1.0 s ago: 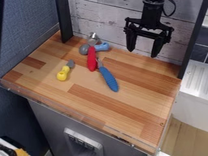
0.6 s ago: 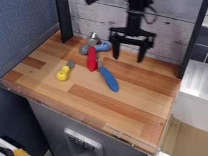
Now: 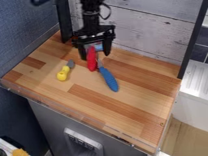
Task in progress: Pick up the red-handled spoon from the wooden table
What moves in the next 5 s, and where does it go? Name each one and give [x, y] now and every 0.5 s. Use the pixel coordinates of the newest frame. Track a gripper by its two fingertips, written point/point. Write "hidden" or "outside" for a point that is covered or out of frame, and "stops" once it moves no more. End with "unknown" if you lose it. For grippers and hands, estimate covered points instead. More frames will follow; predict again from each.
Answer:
red-handled spoon: [92, 52] [92, 52] [92, 52] [92, 52] [92, 53] [95, 54] [97, 51] [100, 39] [106, 26] [97, 17] [78, 7]
blue-handled fork: [107, 75] [107, 75] [107, 75] [107, 75] [107, 75] [108, 77] [108, 78] stops
gray scoop with light blue handle: [94, 49] [94, 49] [94, 49] [94, 49] [94, 49] [99, 52] [102, 54] stops
black robot gripper: [84, 60]/[107, 56] [80, 53]/[103, 50] [84, 49]/[105, 51] [84, 58]/[104, 58] [85, 63]/[104, 61] [88, 65]/[102, 65] [90, 63]/[101, 64] [91, 50]/[101, 52] [93, 36]/[102, 41] [85, 28]/[94, 32] [68, 20]/[78, 22]

